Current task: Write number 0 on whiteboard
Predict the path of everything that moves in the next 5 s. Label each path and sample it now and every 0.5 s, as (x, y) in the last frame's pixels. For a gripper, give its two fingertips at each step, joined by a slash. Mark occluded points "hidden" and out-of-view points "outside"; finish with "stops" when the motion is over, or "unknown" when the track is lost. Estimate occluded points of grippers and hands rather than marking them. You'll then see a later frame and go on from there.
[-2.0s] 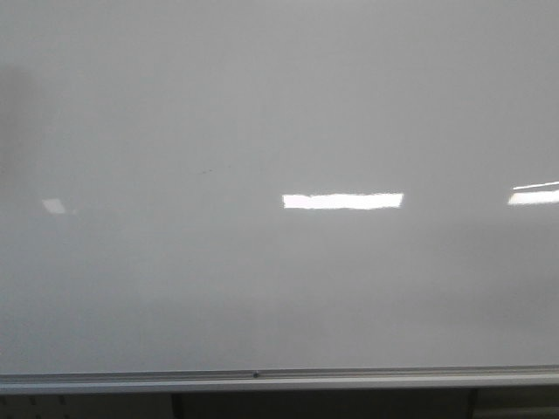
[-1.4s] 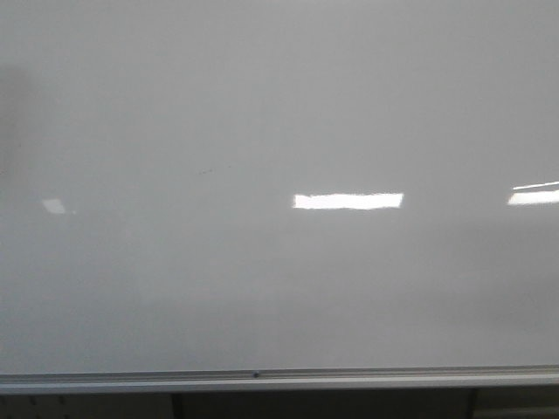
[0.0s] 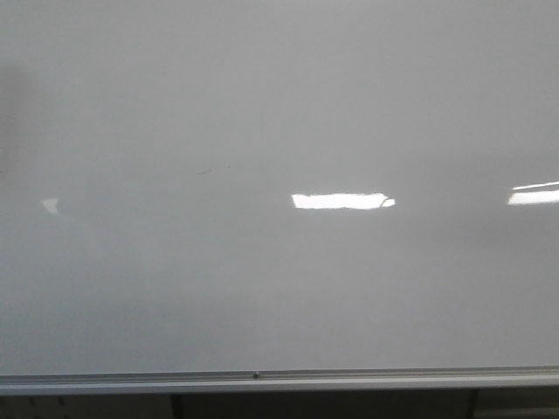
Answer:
white marker with black tip and taped body: hidden hidden hidden hidden hidden hidden hidden (19, 105) (70, 124) (128, 143) (133, 139)
robot's left gripper: outside outside outside outside outside outside outside outside (20, 195)/(28, 199) (56, 283)/(51, 288) (62, 279)/(57, 284)

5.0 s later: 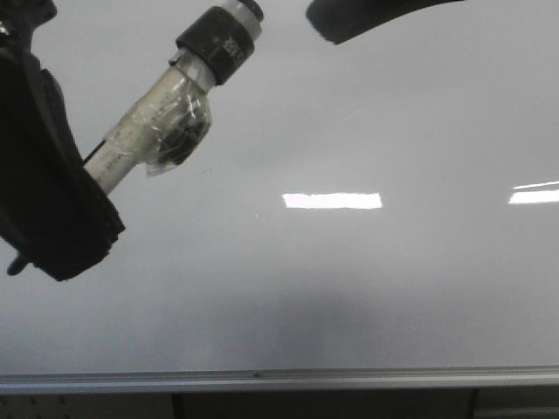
white marker with black tip and taped body: (134, 139) (133, 139) (133, 140) (214, 187) (321, 211) (454, 93) (414, 1) (390, 10) (386, 24) (384, 31) (391, 48)
robot's left gripper: (62, 279)/(57, 284) (63, 279)/(57, 284) (63, 279)/(58, 283) (79, 268)/(52, 289) (81, 267)/(50, 291) (70, 276)/(67, 278) stops
robot's right gripper: outside outside/(249, 45) outside/(237, 26) outside/(238, 26) (353, 116)/(370, 126) (488, 3)/(507, 9) outside outside outside outside outside

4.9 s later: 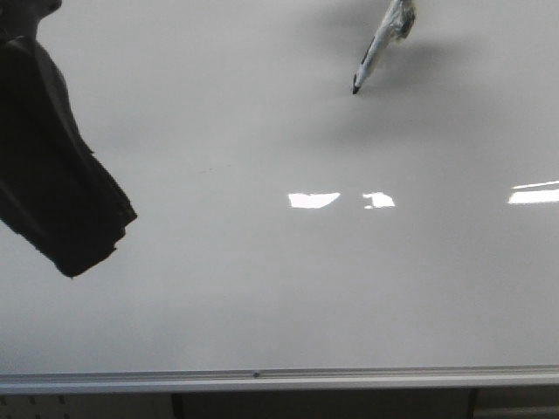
white marker with black tip and taped body: (384, 40) (414, 78) (426, 32) (424, 4) (389, 28) (351, 20) (314, 8) (223, 14) (201, 24) hidden hidden
robot's left gripper: (68, 277)/(68, 277) (68, 277)/(68, 277) (68, 277)/(68, 277) (68, 277)/(68, 277) (68, 277)/(68, 277) (69, 276)/(69, 276) (155, 167)/(163, 160) (192, 128)/(208, 108) (191, 127)/(193, 123) outside outside
robot's right gripper: outside (432, 0)/(448, 1) outside outside outside outside outside outside outside outside outside

